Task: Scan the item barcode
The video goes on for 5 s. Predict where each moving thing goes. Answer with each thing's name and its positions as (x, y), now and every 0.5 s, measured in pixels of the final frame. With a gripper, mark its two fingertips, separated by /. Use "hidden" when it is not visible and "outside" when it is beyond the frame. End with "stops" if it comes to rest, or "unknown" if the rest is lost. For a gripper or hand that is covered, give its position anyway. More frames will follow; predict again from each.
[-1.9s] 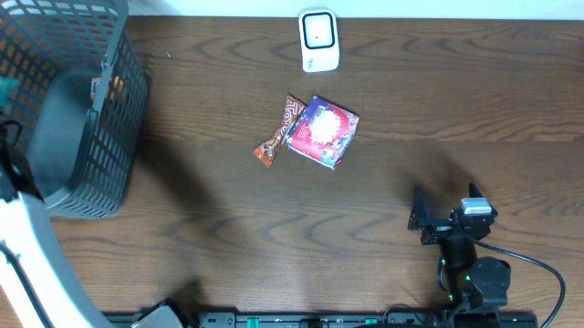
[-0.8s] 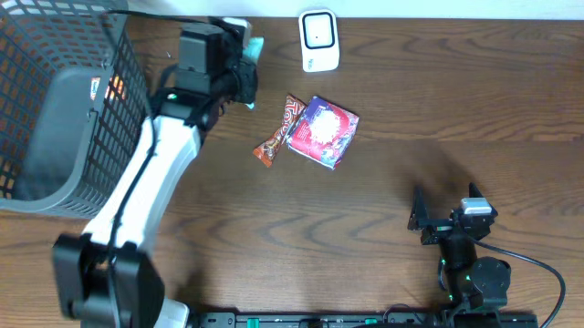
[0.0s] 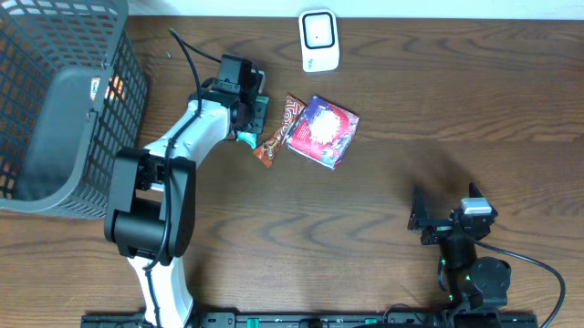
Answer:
left gripper: (261, 104)/(255, 130) (270, 102)/(264, 129) (223, 57)/(223, 86) (158, 21)/(165, 51) (95, 23)/(109, 50) (33, 26)/(53, 49) (60, 51)/(80, 73) (89, 58)/(102, 77) (97, 70)/(104, 93) (100, 76)/(105, 95) (100, 77)/(106, 95)

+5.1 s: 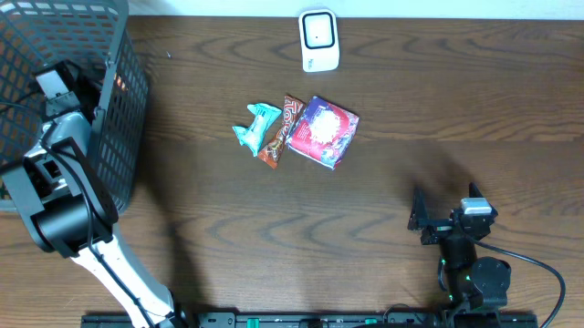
small orange snack packet: (109, 86) (90, 95) (89, 97) (94, 97) hidden hidden hidden (39, 19) (128, 15) (231, 72) hidden
left gripper: (100, 77)/(106, 95) (68, 73)/(80, 95) (73, 66)/(82, 89) (95, 67)/(102, 93) (95, 79)/(100, 102) (89, 80)/(95, 99) (61, 63)/(73, 78) (35, 20)/(49, 32) (117, 17)/(125, 33) (225, 64)/(228, 89) (246, 92)/(245, 118)

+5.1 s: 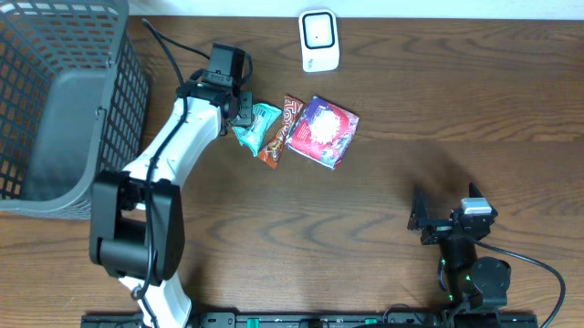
teal snack packet: (256, 128) (258, 128) (263, 130) (271, 134) (266, 135) stops
small orange snack packet: hidden (232, 126) (238, 127) (248, 128) (244, 130) stops
red-brown chocolate bar: (282, 132) (282, 132) (285, 135) (290, 139) stops
left gripper: (245, 97)/(244, 122) (246, 104)/(244, 129) (252, 108)/(250, 133) (262, 109)/(260, 135) (259, 93)/(259, 122) (242, 87)/(243, 115) (221, 84)/(224, 111) (216, 82)/(220, 110) stops

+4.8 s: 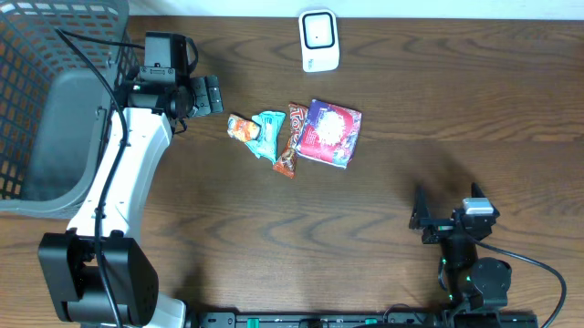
right gripper: (420, 187)/(474, 183) (422, 180)/(481, 172) (416, 186)/(475, 173) (429, 186)/(485, 167) (377, 172)/(381, 139) (342, 157)/(322, 123) (328, 152)/(304, 122) (328, 133)/(316, 100) (344, 122)/(345, 91) (340, 124)/(344, 93) (338, 123)/(341, 92)

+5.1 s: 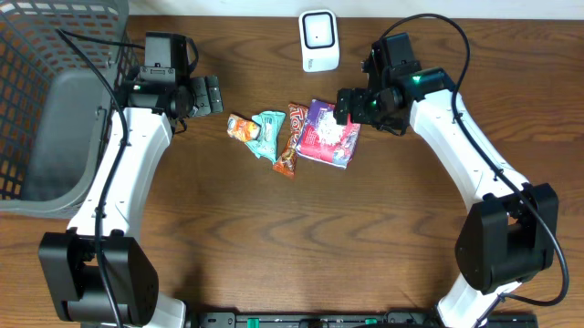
purple and pink square pack: (328, 134) (328, 134) (328, 134) (329, 135) (361, 115) (390, 99) (364, 105) (344, 113) (331, 121) (318, 129) (318, 129)
right gripper: (338, 122)/(341, 92) (343, 119)/(346, 90) (339, 128)/(347, 100) (339, 140)/(348, 113) (361, 129)/(363, 100) (375, 140)/(385, 101) (350, 152)/(360, 110) (334, 144)/(340, 104) (324, 123)/(324, 87) (314, 101)/(309, 70) (296, 119)/(289, 90)

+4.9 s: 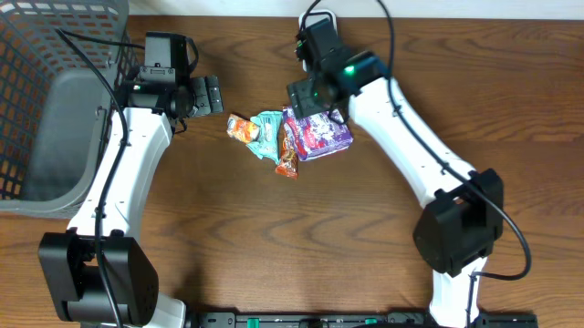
purple and pink square pack: (318, 129) (316, 131) (308, 136) (308, 133) (308, 133) (309, 134) (320, 127) (325, 120) stops
right gripper: (297, 117)/(290, 87) (286, 137)/(283, 110) (278, 153)/(285, 126) (285, 155)/(294, 126) (282, 153)/(292, 124) (282, 156)/(292, 127) (298, 139)/(297, 111) (335, 102)/(321, 88) (318, 106)/(310, 85) (285, 124)/(279, 95) (277, 130)/(271, 101)

